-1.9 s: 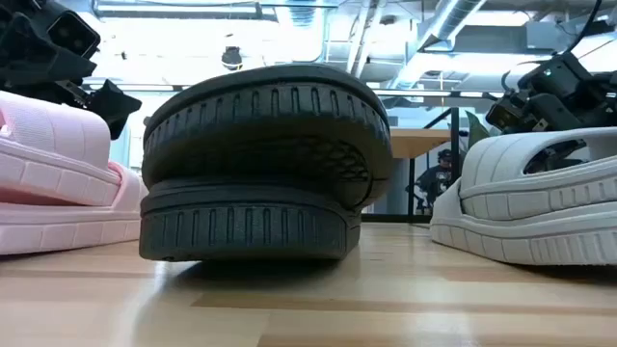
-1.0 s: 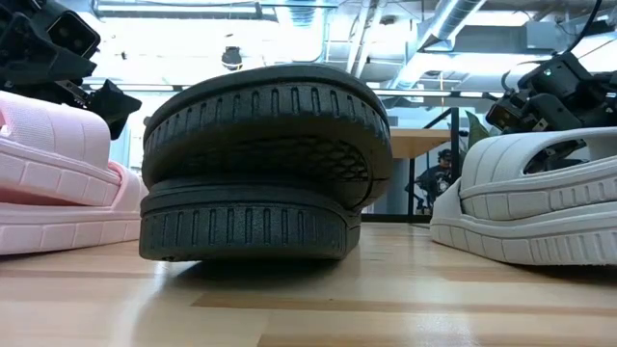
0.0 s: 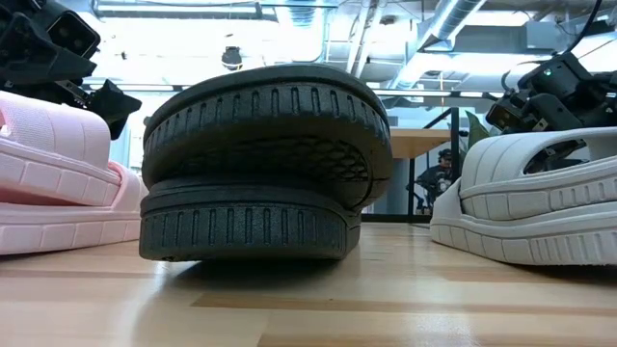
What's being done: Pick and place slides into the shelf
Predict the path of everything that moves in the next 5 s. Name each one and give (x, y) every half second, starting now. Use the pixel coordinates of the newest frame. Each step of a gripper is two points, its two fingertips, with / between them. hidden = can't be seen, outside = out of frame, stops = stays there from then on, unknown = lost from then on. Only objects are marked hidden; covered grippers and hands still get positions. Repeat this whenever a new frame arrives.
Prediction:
wooden shelf with black frame: (310, 164) (310, 164) (310, 164) (306, 158) (296, 160) stops
robot's left gripper: (137, 104)/(94, 72) (150, 104)/(118, 76) (167, 99)/(165, 76) (159, 103)/(168, 83) (158, 110)/(168, 92) (162, 110)/(169, 85) (166, 51)/(166, 24) outside outside outside outside
robot's right gripper: (465, 170)/(465, 170) (465, 170)/(465, 170) (463, 170)/(463, 170) (448, 134)/(448, 134) (440, 108)/(440, 108) (444, 104)/(444, 104) (448, 58)/(448, 58) outside outside outside outside

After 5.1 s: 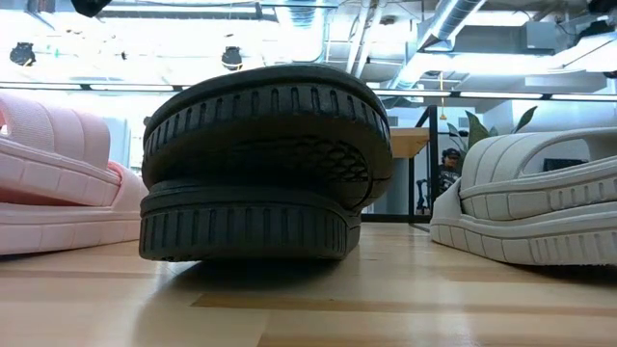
robot's left gripper: outside (131, 44)/(119, 1) (137, 57)/(127, 16) (142, 59)/(136, 24) (143, 60)/(139, 28) stops
robot's right gripper: outside (564, 22)/(564, 22) (547, 82)/(547, 82) (499, 76)/(499, 76) (479, 24)/(479, 24) (463, 59)/(463, 59) (451, 107)/(451, 107) (435, 131)/(435, 131) (431, 138)/(431, 138) (434, 150)/(434, 150) (435, 153)/(435, 153)

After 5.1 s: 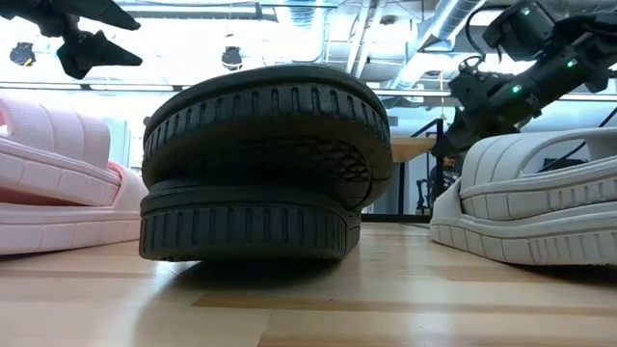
robot's left gripper: (143, 62)/(139, 30) (151, 37)/(142, 7) outside outside outside outside outside outside outside (90, 27)/(90, 27) (92, 23)/(92, 23)
robot's right gripper: (432, 151)/(432, 151) (426, 78)/(426, 78) outside outside outside outside outside outside (522, 7)/(522, 7) (529, 16)/(529, 16) (521, 45)/(521, 45)

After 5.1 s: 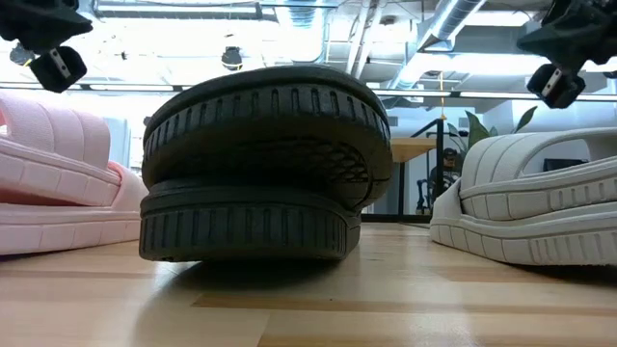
robot's left gripper: (90, 28)/(90, 28) (79, 77)/(79, 77) (67, 84)/(67, 84) (70, 85)/(70, 85) (72, 86)/(72, 86) (72, 87)/(72, 87) (71, 91)/(71, 91) (71, 91)/(71, 91) (71, 91)/(71, 91) (70, 96)/(70, 96) (71, 96)/(71, 96)
robot's right gripper: (519, 44)/(519, 44) (523, 50)/(523, 50) (547, 75)/(547, 75) (572, 136)/(574, 144) (573, 138)/(580, 160) (580, 119)/(603, 164) (573, 138)/(603, 185) (555, 167)/(588, 215) (542, 201)/(579, 248) (544, 213)/(577, 252) (551, 222)/(570, 245)

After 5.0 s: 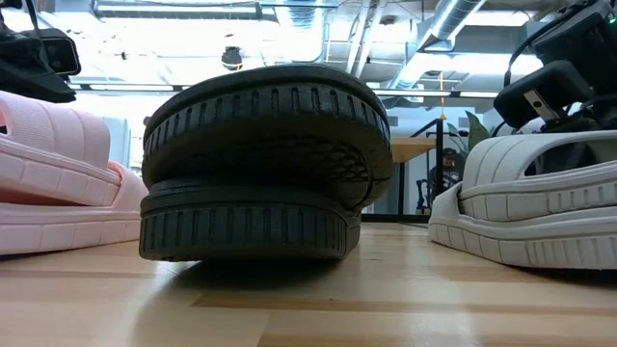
pair of white slides: (542, 202) (542, 202) (539, 161) (536, 116) (512, 70) (481, 24) (459, 24) (438, 28) (417, 36) (401, 61) (395, 76)
robot's right gripper: (551, 222)/(570, 245) (554, 220)/(571, 240) (551, 199)/(566, 219) (539, 145)/(551, 166) (504, 83)/(510, 101) (472, 22)/(475, 35) (447, 11)/(450, 21) (431, 14)/(433, 23) (417, 47)/(421, 55) (401, 68)/(405, 76) (393, 83)/(398, 90)

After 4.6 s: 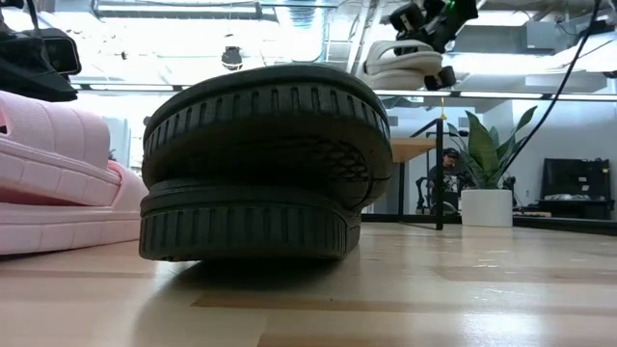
pair of white slides: (397, 67) (395, 79) (394, 87) (394, 91) (394, 95) (392, 99) (391, 107) (392, 112) stops
robot's right gripper: (399, 73)/(403, 80) (393, 87)/(397, 94) (396, 91)/(400, 98) (399, 100)/(404, 106) (397, 99)/(402, 105) (399, 104)/(405, 109) (392, 114)/(399, 120) (395, 118)/(406, 126) (400, 120)/(414, 130) (401, 120)/(415, 130) (401, 113)/(418, 125)

